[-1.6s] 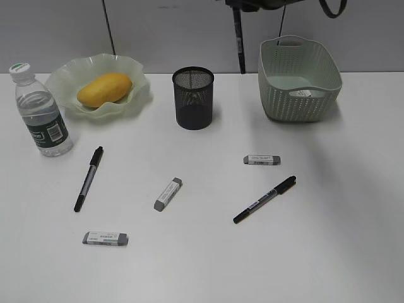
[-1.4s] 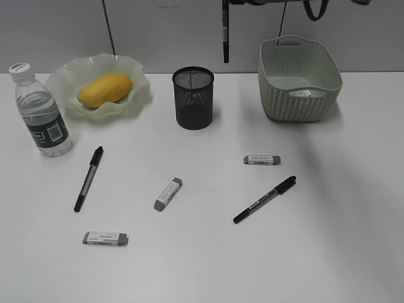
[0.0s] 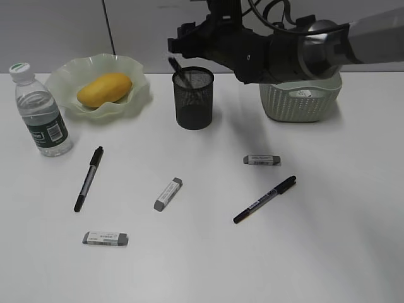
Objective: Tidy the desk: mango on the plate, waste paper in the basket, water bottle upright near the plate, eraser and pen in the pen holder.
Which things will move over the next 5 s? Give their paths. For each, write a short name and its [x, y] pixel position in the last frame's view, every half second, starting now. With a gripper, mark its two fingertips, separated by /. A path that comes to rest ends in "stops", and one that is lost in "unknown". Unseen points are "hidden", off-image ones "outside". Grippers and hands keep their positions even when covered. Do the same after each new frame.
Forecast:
robot's left gripper: outside outside outside outside outside outside outside outside outside [44, 125]/[70, 126] [73, 147]/[97, 148]
robot's right gripper: [182, 34]/[205, 31] [179, 38]/[204, 32] [208, 86]/[232, 76] [264, 114]/[288, 103] [353, 143]/[382, 133] [403, 215]/outside outside outside stops

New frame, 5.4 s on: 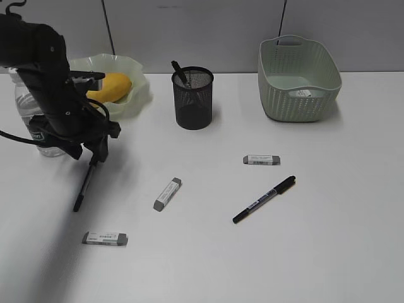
black marker pen: [88, 179] [84, 180] [96, 171] [132, 83] [170, 34] [187, 45] [195, 76] [198, 87] stops
robot's left gripper: [79, 155]/[102, 157] [85, 162]/[102, 164] [104, 163]/[110, 164] [134, 53]/[140, 53] outside [181, 33]/[187, 32] [186, 45]/[202, 44] [164, 47]/[182, 50] [92, 82]/[112, 91] outside/[9, 127] outside

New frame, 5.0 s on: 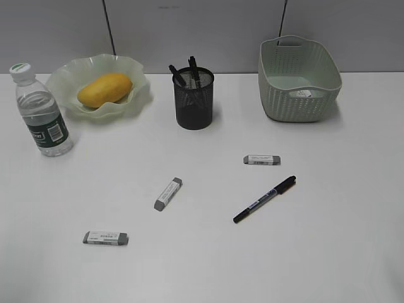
black marker pen: [265, 199] [265, 199] [265, 199] [265, 199] [265, 199] [271, 203] [258, 143] [228, 31] [210, 24] [201, 54] [201, 88]
robot's right gripper: outside [399, 176]/outside [326, 155]/[357, 162] [262, 171]/[286, 181] [271, 188]/[295, 199] [277, 186]/[285, 190] [266, 160]/[275, 163] outside outside [199, 30]/[207, 30] [193, 45]/[214, 43]

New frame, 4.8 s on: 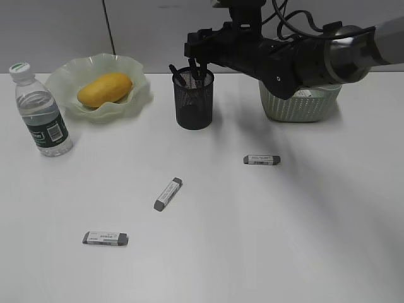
grey eraser with white sleeve: [105, 238] [105, 238] [105, 238] [105, 238] [105, 238] [105, 238] [105, 238] [105, 238] [105, 237] [107, 232] [107, 229]
robot's left gripper: outside outside outside outside outside outside [23, 145]/[35, 169] [84, 192]/[79, 225] [101, 218]/[94, 248] [111, 218]/[107, 241] [112, 221]/[109, 241]
robot's right gripper: [192, 40]/[211, 38] [226, 57]/[251, 55] [297, 117]/[324, 105] [365, 168]/[398, 153] outside outside stops

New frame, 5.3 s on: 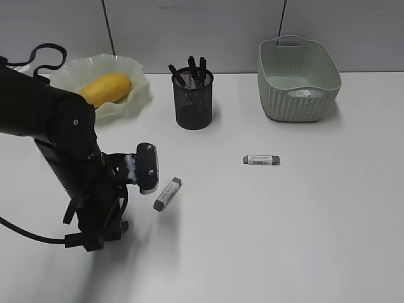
grey eraser with white sleeve: [107, 228] [117, 197] [143, 155] [170, 113] [191, 92] [192, 107] stops
robot's left gripper: [114, 222]/[113, 240] [119, 200]/[120, 209] [161, 57]/[167, 62] [188, 49]/[195, 51] [188, 56]/[201, 59] [194, 28]/[213, 34] [124, 88]/[142, 100] [69, 110]/[90, 122] outside outside outside
robot's right gripper: outside outside outside outside outside outside outside outside outside outside [371, 203]/[400, 183]

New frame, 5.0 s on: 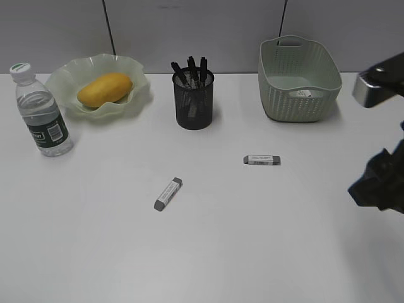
grey eraser with white sleeve: [262, 160] [262, 160] [262, 160] [262, 160] [260, 159] [255, 158] [245, 147] [194, 40] [190, 74] [188, 101] [189, 106]
robot's right gripper: [365, 197]/[394, 177] [299, 142]/[319, 126] [273, 136]/[283, 119] [265, 155]/[269, 131] [262, 171]/[265, 150] [262, 171]/[264, 162] [246, 152]/[248, 146] [192, 41]/[198, 38] [183, 64]/[189, 61] [178, 66]/[191, 61] [199, 87]/[212, 81]

